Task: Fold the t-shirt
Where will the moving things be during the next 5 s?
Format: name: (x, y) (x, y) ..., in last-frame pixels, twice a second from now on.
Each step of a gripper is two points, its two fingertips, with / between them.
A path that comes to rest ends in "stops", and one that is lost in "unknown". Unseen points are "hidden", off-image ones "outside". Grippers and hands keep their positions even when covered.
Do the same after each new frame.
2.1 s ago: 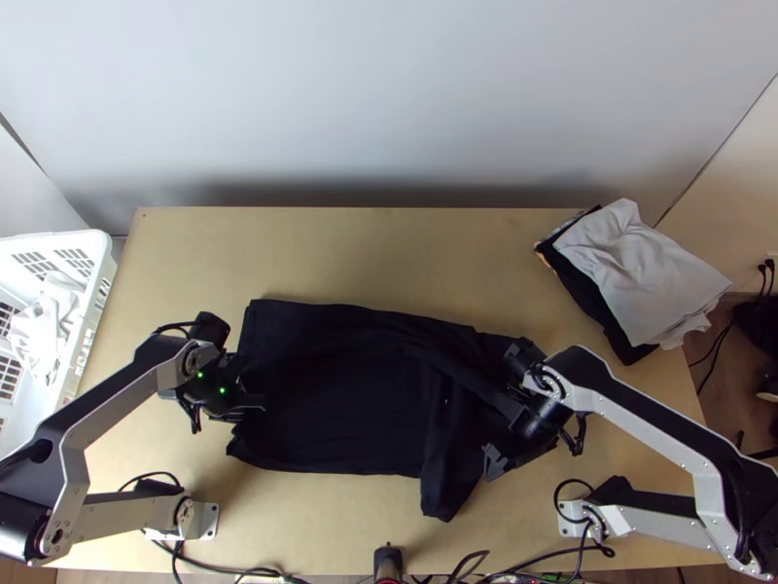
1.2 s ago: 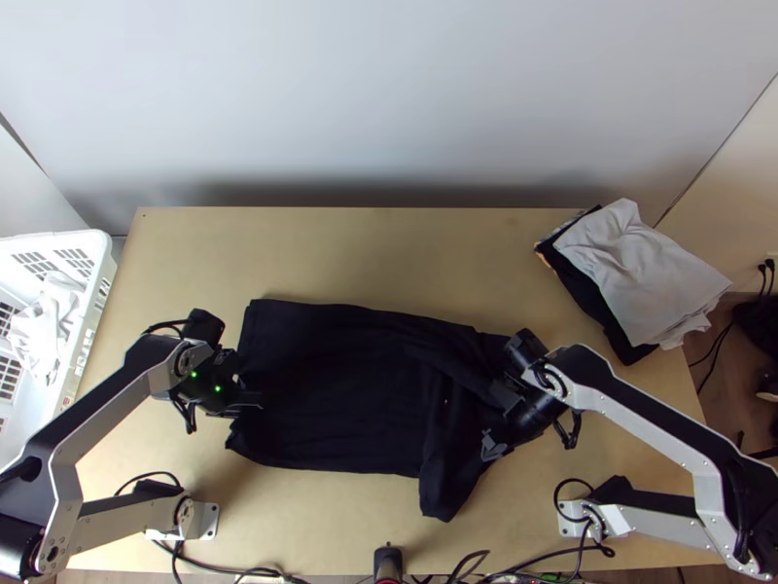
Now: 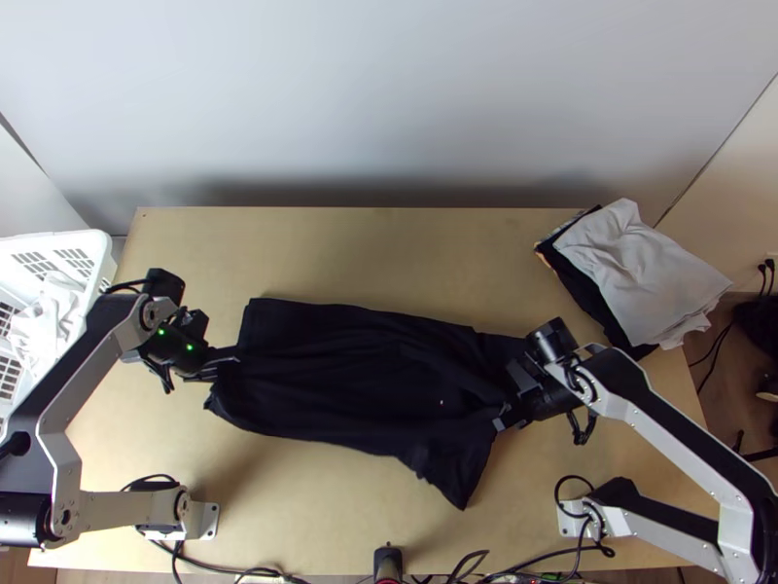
dark navy t-shirt: (376, 386) (377, 382) (378, 382) (379, 382) (379, 383) (379, 383) (379, 383) (380, 381) (381, 375) (384, 367) (386, 358)
robot's left gripper: (229, 384)/(229, 384) (230, 377)/(230, 377) (231, 369)/(261, 367) (202, 398)/(234, 404) (215, 391)/(227, 395) (229, 393)/(229, 393) (228, 375)/(228, 375) (235, 352)/(235, 352) (238, 335)/(238, 335) (248, 314)/(248, 314) (249, 306)/(249, 306)
robot's right gripper: (497, 419)/(498, 419) (501, 413)/(501, 413) (500, 412)/(500, 412) (499, 414)/(500, 414) (496, 418)/(497, 418) (495, 421)/(495, 421) (495, 422)/(495, 421) (498, 417)/(498, 417) (507, 398)/(508, 398) (501, 367)/(501, 367) (510, 352)/(510, 352)

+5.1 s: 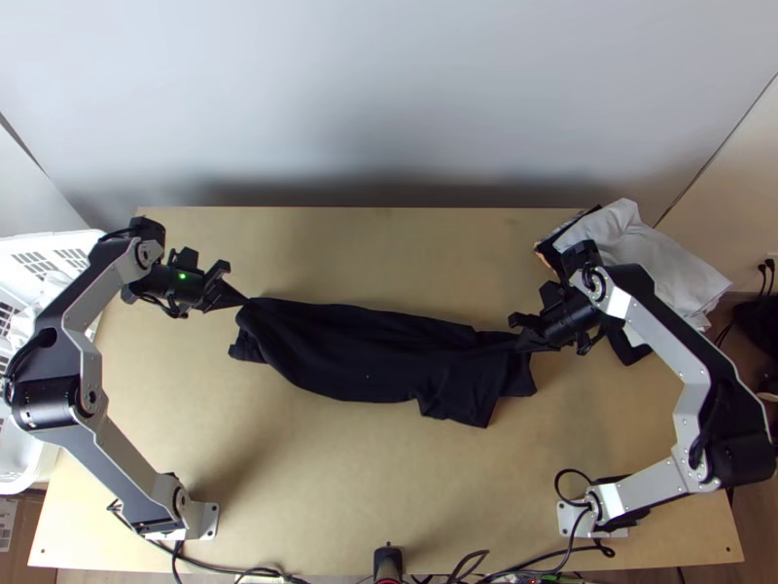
robot's left gripper: (247, 305)/(247, 305) (237, 305)/(237, 305) (238, 313)/(238, 313) (239, 317)/(239, 317) (239, 316)/(239, 316) (232, 315)/(240, 309) (218, 302)/(244, 289) (240, 325)/(273, 323) (251, 332)/(252, 332) (249, 341)/(249, 341) (248, 364)/(248, 364)
robot's right gripper: (512, 350)/(513, 350) (527, 347)/(528, 348) (511, 351)/(535, 357) (470, 353)/(506, 351) (433, 401)/(467, 411) (427, 384)/(460, 392) (432, 381)/(464, 388) stops

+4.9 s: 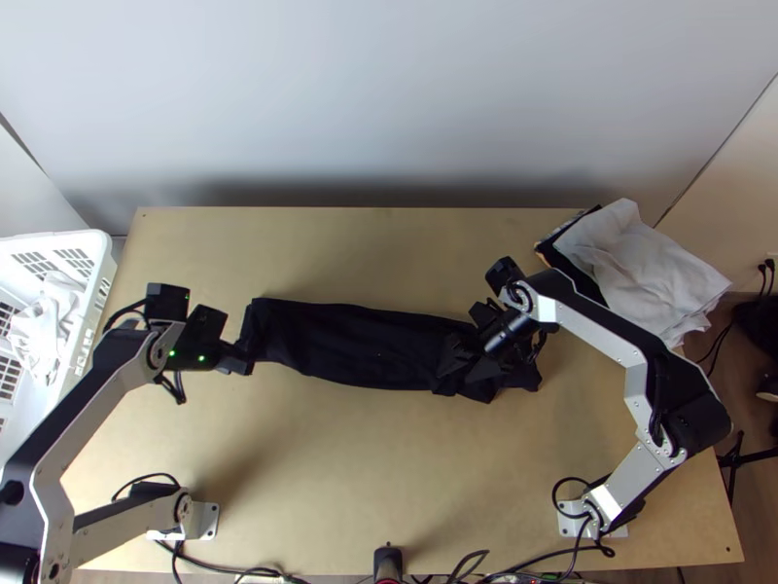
robot's left gripper: (248, 360)/(248, 360) (253, 375)/(253, 375) (250, 381)/(250, 381) (234, 327)/(259, 340) (238, 328)/(268, 322) (201, 341)/(232, 327) (221, 350)/(244, 328) (236, 349)/(252, 322) (256, 346)/(269, 325) (261, 329)/(261, 328) (265, 298)/(265, 298)
robot's right gripper: (432, 376)/(464, 382) (436, 376)/(468, 383) (438, 377)/(470, 384) (430, 375)/(462, 381) (352, 362)/(385, 357) (335, 355)/(367, 352) (342, 355)/(373, 352) (343, 354)/(374, 352) (343, 354)/(374, 352) (345, 353)/(376, 351) (352, 346)/(384, 342)

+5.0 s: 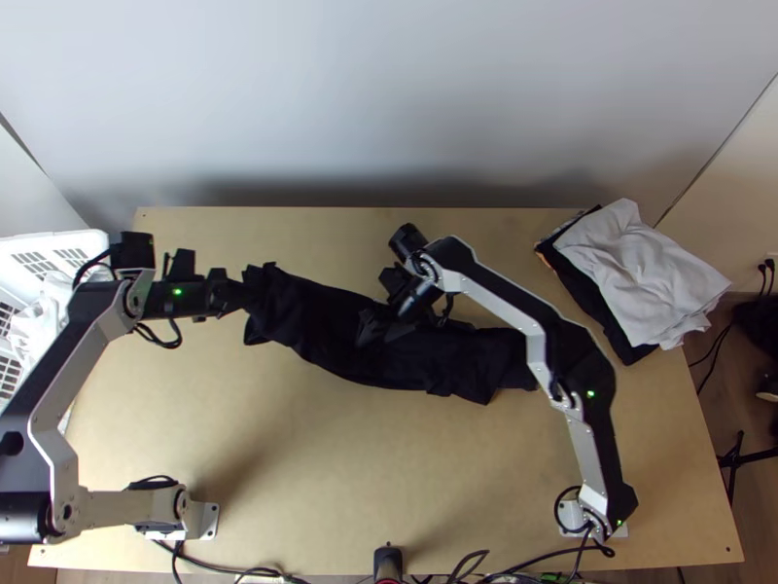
dark navy t-shirt: (387, 339) (410, 343) (429, 347) (441, 351) (455, 354) (469, 356) (471, 355) (463, 351) stops
robot's left gripper: (265, 298)/(265, 298) (314, 302)/(314, 302) (391, 316)/(391, 316) (451, 341)/(452, 341) (496, 354)/(497, 354) (526, 347)/(527, 347) (518, 358)/(543, 362) (504, 323)/(531, 320) (495, 310)/(521, 304) (523, 329)/(523, 329) (488, 269)/(488, 269)
robot's right gripper: (352, 346)/(384, 342) (389, 314)/(421, 309) (449, 302)/(483, 300) (486, 301)/(523, 301) (505, 299)/(544, 299) (517, 298)/(556, 299) (518, 290)/(558, 292) (514, 280)/(554, 282) (502, 283)/(539, 288) (506, 286)/(542, 294) (474, 293)/(506, 303)

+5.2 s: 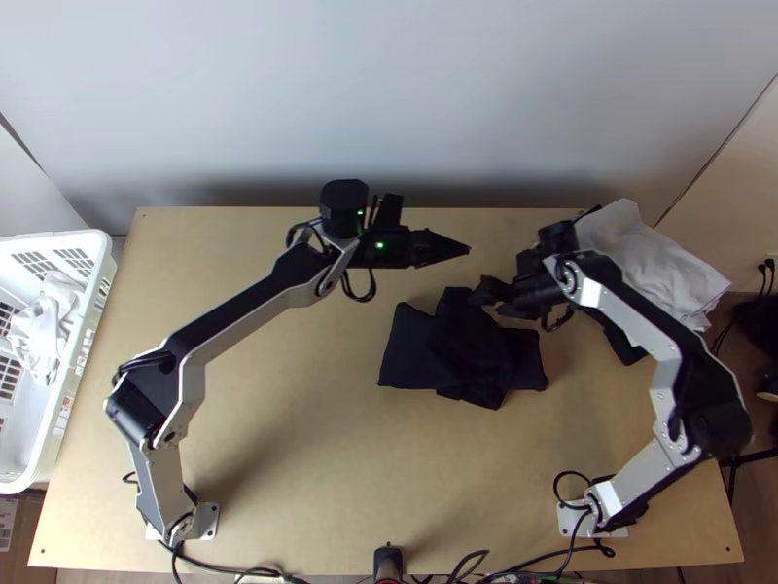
robot's left gripper: (468, 253)/(468, 253) (445, 232)/(445, 232) (442, 236)/(442, 236) (445, 244)/(445, 244) (446, 253)/(446, 253) (444, 256)/(444, 256) (442, 255)/(442, 255) (438, 252)/(447, 250) (428, 244)/(451, 240) (423, 252)/(446, 247) (391, 295)/(417, 293)
robot's right gripper: (462, 301)/(493, 312) (465, 323)/(472, 325) (481, 307)/(483, 307) (511, 321)/(513, 322) (537, 349)/(539, 350) (519, 349)/(546, 357) (524, 308)/(560, 319) (482, 321)/(507, 343) (475, 360)/(502, 378) (488, 319)/(517, 335) (526, 332)/(547, 358)

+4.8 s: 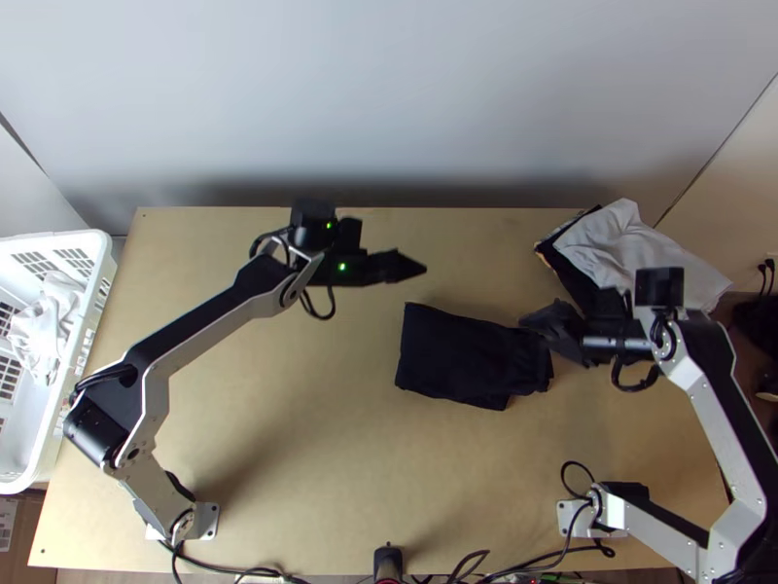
dark navy t-shirt: (470, 356) (470, 356) (470, 356) (458, 355) (446, 341) (465, 303) (510, 245) (573, 205) (623, 206) (633, 229) (643, 253)
robot's left gripper: (403, 277)/(428, 273) (385, 313)/(411, 314) (385, 324)/(411, 327) (383, 322)/(409, 325) (379, 311)/(404, 313) (384, 307)/(409, 309) (385, 315)/(412, 318) (388, 322)/(415, 326) (386, 320)/(413, 325) (381, 316)/(408, 321) (379, 316)/(406, 321)
robot's right gripper: (514, 322)/(538, 344) (537, 346)/(555, 373) (537, 359)/(553, 387) (488, 358)/(507, 380) (477, 364)/(482, 365) (486, 310)/(492, 308) (532, 243)/(540, 242) (601, 198)/(607, 202) (646, 201)/(650, 208) (669, 257)/(673, 263) (662, 291)/(674, 308)

